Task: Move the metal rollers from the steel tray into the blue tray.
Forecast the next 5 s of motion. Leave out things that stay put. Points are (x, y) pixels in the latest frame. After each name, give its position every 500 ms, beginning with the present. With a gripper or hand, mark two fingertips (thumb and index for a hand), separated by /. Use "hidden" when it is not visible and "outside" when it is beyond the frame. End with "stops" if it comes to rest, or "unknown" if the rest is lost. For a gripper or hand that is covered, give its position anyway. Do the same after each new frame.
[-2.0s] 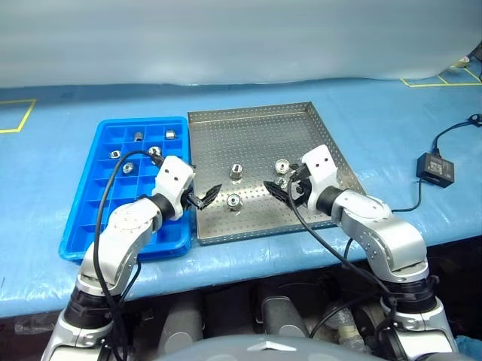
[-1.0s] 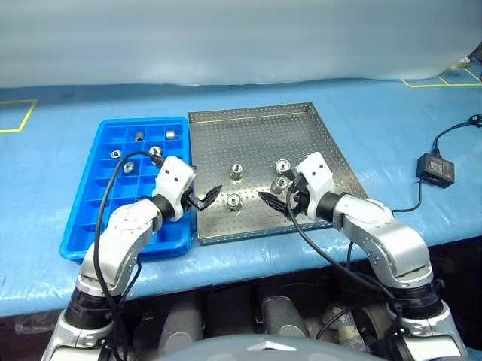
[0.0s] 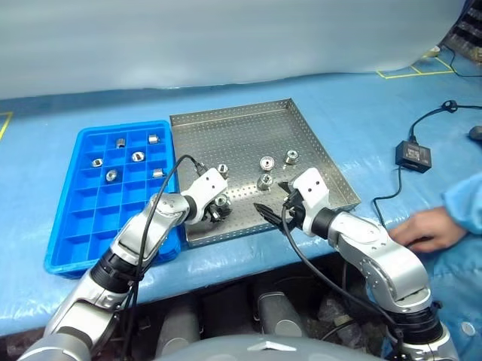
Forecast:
metal roller: (222, 202) (221, 199) (200, 172) hidden hidden hidden (95, 196) (91, 199) (90, 199) hidden (139, 173)
metal roller: (222, 171) (218, 171) (221, 171) (242, 171) (250, 171) (244, 171) (230, 171) (225, 171) (221, 159) (152, 183) (125, 208)
metal roller: (264, 182) (261, 181) (263, 182) hidden hidden hidden (273, 183) (269, 183) (269, 183) (293, 188) (307, 194)
metal roller: (267, 164) (263, 163) (265, 164) (289, 169) (298, 171) hidden (276, 165) (272, 165) (272, 165) (297, 171) (312, 176)
metal roller: hidden hidden hidden (334, 198) (333, 198) (327, 195) (313, 187) (310, 186) (310, 186) (333, 198) (348, 206)
metal roller: (291, 157) (287, 156) (289, 157) (314, 165) (322, 168) (316, 166) (300, 160) (297, 159) (296, 159) (322, 169) (339, 175)
left gripper: (214, 196)/(231, 210) (215, 197)/(227, 206) (194, 169)/(210, 175) (136, 175)/(150, 176) (119, 164)/(140, 164) (157, 151)/(181, 153) (220, 161)/(237, 168) (221, 168)/(234, 172) (216, 157)/(232, 162) (146, 182)/(163, 184) (118, 202)/(135, 202)
right gripper: (254, 203)/(277, 183) (252, 205)/(276, 184) (239, 208)/(260, 184) (231, 208)/(250, 182) (231, 207)/(250, 181) (236, 204)/(257, 180) (240, 206)/(263, 183) (240, 205)/(264, 183) (239, 208)/(260, 186) (223, 218)/(239, 191) (218, 221)/(231, 193)
human hand on the right: (409, 247)/(387, 241) (397, 240)/(389, 240) (400, 237)/(392, 235) (416, 261)/(410, 262) (421, 270)/(417, 271) (415, 264)/(411, 264) (402, 250)/(396, 250) (399, 247)/(393, 247) (398, 246)/(392, 244) (422, 272)/(418, 278) (435, 291)/(432, 298)

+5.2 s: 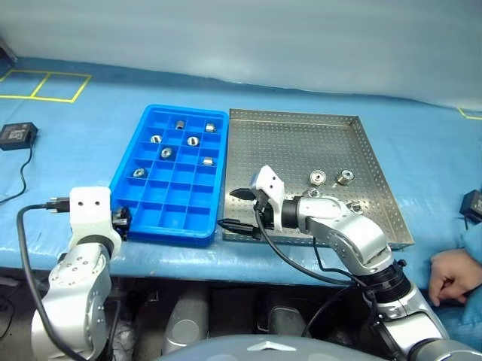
metal roller: (139, 173) (128, 178) (112, 186) (89, 200) (72, 212) (59, 222) (73, 213) (93, 199) hidden hidden (110, 187)
metal roller: (118, 217) hidden (102, 229) (82, 247) (68, 261) (57, 272) (68, 262) (84, 244) hidden hidden (99, 231)
metal roller: (312, 196) (302, 193) (288, 189) (269, 182) (257, 182) (248, 182) (214, 177) (155, 181) (134, 195) (131, 202) (128, 209)
metal roller: (317, 178) (307, 174) (293, 169) (271, 164) hidden hidden hidden (274, 165) hidden hidden hidden
metal roller: (353, 209) hidden hidden (304, 183) (294, 181) (283, 179) (283, 179) hidden (331, 196) hidden hidden
metal roller: (345, 178) hidden hidden (290, 156) (280, 155) (268, 153) (280, 155) (307, 162) (319, 166) stops
left gripper: (111, 210)/(127, 208) (165, 179)/(187, 183) (238, 156)/(256, 168) (253, 167)/(271, 179) (251, 172)/(270, 180) (244, 175)/(265, 180) (210, 170)/(231, 174) (147, 173)/(166, 172) (138, 180)/(158, 181) (167, 172)/(190, 180) (197, 164)/(222, 178)
right gripper: (217, 221)/(230, 193) (239, 204)/(255, 183) (265, 184)/(287, 172) (272, 197)/(295, 185) (273, 199)/(298, 188) (271, 199)/(297, 188) (254, 200)/(280, 181) (239, 202)/(260, 179) (238, 196)/(260, 176) (247, 179)/(269, 167) (255, 162)/(279, 157)
human hand on the right: (439, 297)/(436, 305) (431, 283)/(426, 287) (420, 266)/(414, 263) (405, 241)/(394, 239) (387, 229)/(377, 227) (374, 222)/(365, 220) (384, 228)/(375, 225) (407, 249)/(399, 245) (419, 267)/(413, 266) (418, 266)/(415, 270) (416, 265)/(416, 275)

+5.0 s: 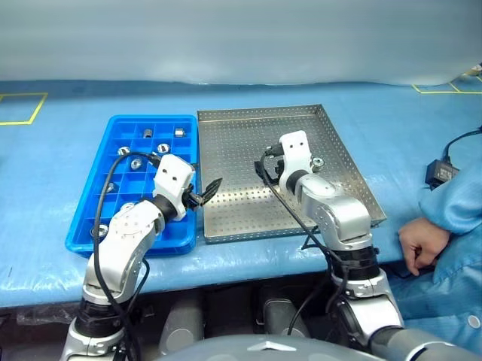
metal roller: (110, 187) (107, 189) (105, 190) (104, 191) (104, 191) (103, 191) (105, 190) (118, 183) (129, 177) (133, 175) (119, 182)
metal roller: (99, 231) (97, 233) (95, 234) (95, 234) (95, 235) hidden hidden hidden (116, 219) (120, 217) (108, 225)
metal roller: (128, 209) (126, 211) (124, 211) (124, 212) (123, 212) hidden hidden hidden hidden (150, 199) hidden
metal roller: hidden hidden (268, 157) (239, 178) (226, 205) (226, 204) (227, 203) (192, 184) (174, 173) (177, 175) (165, 181)
metal roller: hidden hidden hidden hidden hidden (322, 193) (323, 193) (335, 200) (345, 206) (350, 209) (350, 209)
metal roller: (316, 165) (315, 164) (313, 163) (312, 163) (311, 163) (311, 163) (312, 163) (325, 169) (336, 174) (341, 176) (327, 170)
left gripper: (197, 164)/(222, 178) (204, 166)/(226, 180) (205, 167)/(227, 181) (201, 166)/(224, 180) (191, 168)/(214, 181) (180, 173)/(203, 187) (178, 175)/(202, 189) (162, 194)/(189, 204) (153, 204)/(182, 212) (164, 192)/(192, 200) (198, 172)/(222, 185)
right gripper: (255, 162)/(279, 157) (268, 160)/(290, 157) (274, 162)/(296, 157) (265, 164)/(287, 160) (239, 179)/(262, 172) (216, 206)/(234, 193) (220, 204)/(230, 196) (183, 185)/(194, 177) (165, 175)/(176, 166) (192, 171)/(205, 161) (250, 169)/(267, 160)
human hand on the right: (416, 265)/(416, 275) (341, 194)/(331, 199) (268, 152)/(256, 152) (278, 149)/(269, 144) (358, 161)/(351, 154) (419, 234)/(416, 226) (419, 235)/(416, 227) (431, 248)/(427, 239) (433, 255)/(427, 246) (372, 187)/(363, 184) (233, 127)/(224, 129)

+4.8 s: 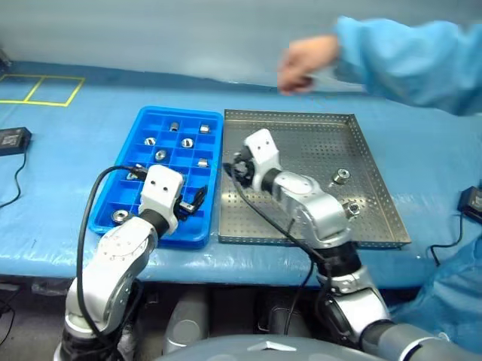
metal roller: (133, 175) (99, 193) (92, 198) (90, 199) (90, 199) (93, 196) (114, 185) (133, 176) (137, 174) (109, 187) (99, 193)
metal roller: (120, 217) (90, 238) (83, 243) (82, 244) (82, 244) (85, 241) (103, 228) (120, 217) (124, 214) (99, 231) (90, 238)
metal roller: hidden (118, 215) (112, 219) (111, 220) (111, 220) (114, 218) hidden hidden hidden (127, 210) (118, 215)
metal roller: (177, 177) (146, 187) hidden (242, 226) (257, 223) (271, 221) hidden hidden hidden (288, 223) (286, 220)
metal roller: (350, 209) hidden hidden hidden hidden (264, 161) (221, 165) (188, 170) (181, 175) (159, 184) (150, 187)
metal roller: (341, 176) (307, 162) (300, 160) (299, 160) (299, 160) (304, 162) (323, 170) (341, 177) (346, 179) (318, 167) (307, 163)
left gripper: (182, 176)/(207, 186) (224, 167)/(246, 183) (223, 168)/(245, 184) (222, 169)/(244, 185) (221, 170)/(243, 186) (200, 171)/(223, 186) (179, 181)/(204, 191) (163, 191)/(190, 199) (172, 187)/(198, 195) (215, 168)/(238, 182) (224, 168)/(246, 183)
right gripper: (224, 164)/(240, 154) (288, 176)/(308, 169) (301, 178)/(320, 177) (301, 183)/(318, 183) (303, 183)/(317, 183) (249, 158)/(264, 153) (207, 163)/(221, 157) (177, 169)/(189, 162) (175, 158)/(190, 147) (265, 196)/(283, 192) (277, 223)/(292, 212)
human hand on the right: (290, 87)/(281, 92) (148, 187)/(139, 184) (199, 163)/(191, 160) (365, 147)/(355, 143) (424, 221)/(416, 213) (427, 226)/(419, 218) (448, 247)/(442, 239) (466, 268)/(463, 260) (471, 274)/(467, 265) (441, 241)/(436, 232) (429, 229)/(423, 220)

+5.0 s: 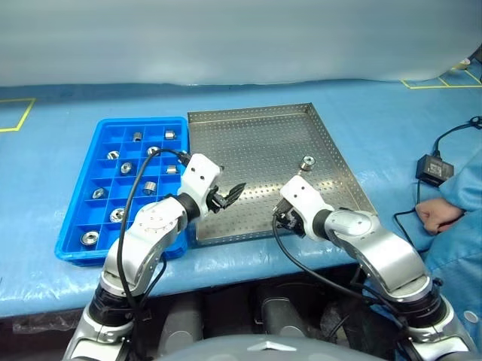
metal roller: (99, 193) (101, 192) (104, 191) (104, 191) (99, 193) hidden (119, 181) (119, 181) (112, 185) (100, 192) (93, 196)
metal roller: (118, 215) (120, 214) (123, 213) (123, 213) (119, 214) (131, 207) (136, 204) (136, 204) (130, 208) (120, 214) (114, 217)
metal roller: (286, 220) (291, 219) (297, 218) (306, 217) (279, 207) (226, 192) (175, 204) (159, 221) hidden hidden hidden
metal roller: (150, 187) (152, 187) (154, 186) (154, 186) (151, 187) (161, 183) (166, 181) (166, 180) (160, 183) (151, 187) (145, 189)
metal roller: (307, 163) (309, 164) (312, 165) (312, 165) (307, 163) (319, 168) (324, 170) (325, 170) (319, 168) (309, 164) (303, 162)
left gripper: (224, 168)/(246, 183) (221, 169)/(244, 183) (219, 170)/(242, 184) (219, 170)/(242, 184) (212, 168)/(235, 183) (144, 161)/(171, 168) (115, 170)/(143, 176) (117, 174)/(144, 179) (148, 170)/(174, 178) (193, 166)/(216, 178) (224, 164)/(247, 179)
right gripper: (277, 223)/(292, 212) (283, 222)/(297, 213) (290, 220)/(302, 212) (300, 220)/(311, 211) (270, 210)/(282, 200) (212, 197)/(223, 184) (162, 211)/(173, 195) (146, 224)/(160, 200) (188, 206)/(204, 186) (255, 175)/(275, 165) (296, 153)/(318, 151)
human hand on the right: (429, 229)/(423, 220) (431, 230)/(425, 222) (433, 232)/(428, 224) (424, 231)/(429, 222) (415, 225)/(424, 217) (428, 237)/(437, 228) (432, 242)/(441, 233) (433, 244)/(443, 234) (427, 238)/(436, 228) (417, 227)/(426, 218) (410, 221)/(419, 212)

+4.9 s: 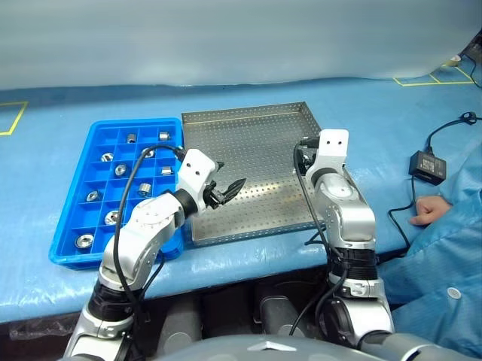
metal roller: (93, 196) (93, 196) (93, 196) (94, 196) (94, 195) (96, 194) hidden (107, 188) (101, 191) (95, 193) (94, 195)
metal roller: (145, 189) (145, 189) (145, 189) (145, 189) (145, 189) hidden (159, 184) (158, 184) (153, 186) (147, 188) (146, 188)
metal roller: (303, 162) hidden hidden hidden hidden (219, 169) (177, 187) (172, 202) hidden hidden hidden
left gripper: (224, 163)/(246, 178) (227, 166)/(249, 181) (230, 168)/(251, 184) (230, 168)/(252, 184) (216, 166)/(239, 181) (154, 160)/(180, 170) (137, 170)/(163, 177) (147, 167)/(174, 175) (175, 161)/(202, 171) (194, 161)/(221, 174) (194, 164)/(220, 177)
right gripper: (297, 153)/(319, 150) (294, 153)/(314, 152) (291, 154)/(310, 153) (290, 159)/(307, 157) (279, 160)/(293, 159) (205, 170)/(222, 161) (166, 188)/(182, 175) (174, 194)/(195, 175) (222, 185)/(246, 168) (252, 179)/(276, 164) (252, 178)/(276, 163)
human hand on the right: (410, 221)/(419, 212) (410, 221)/(419, 212) (410, 221)/(419, 212) (412, 222)/(421, 213) (412, 222)/(421, 213) (416, 227)/(425, 217) (426, 236)/(437, 227) (426, 236)/(438, 228) outside outside outside

